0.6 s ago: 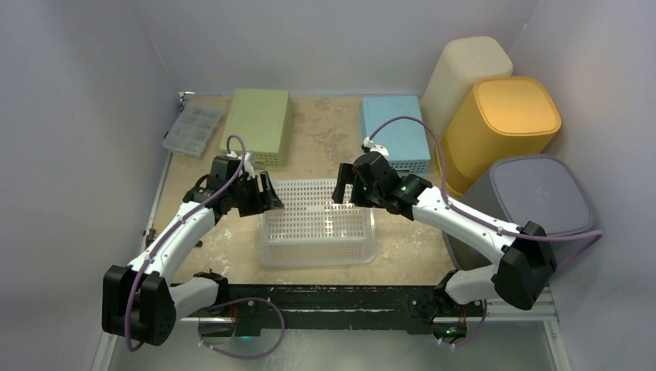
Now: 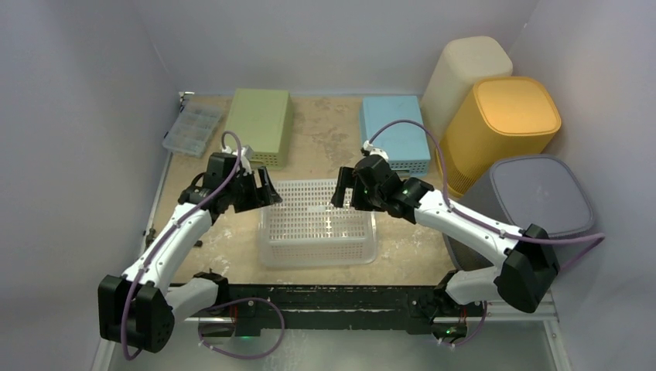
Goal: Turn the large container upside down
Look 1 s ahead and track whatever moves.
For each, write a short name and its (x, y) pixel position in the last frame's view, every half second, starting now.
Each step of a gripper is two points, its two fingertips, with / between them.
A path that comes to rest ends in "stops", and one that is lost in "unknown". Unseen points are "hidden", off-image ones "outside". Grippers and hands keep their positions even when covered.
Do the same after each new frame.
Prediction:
robot's left gripper: (260, 204)/(280, 199) (216, 183)/(243, 174) (199, 187)/(230, 177)
robot's right gripper: (333, 200)/(361, 203) (348, 166)/(379, 168) (360, 161)/(390, 164)

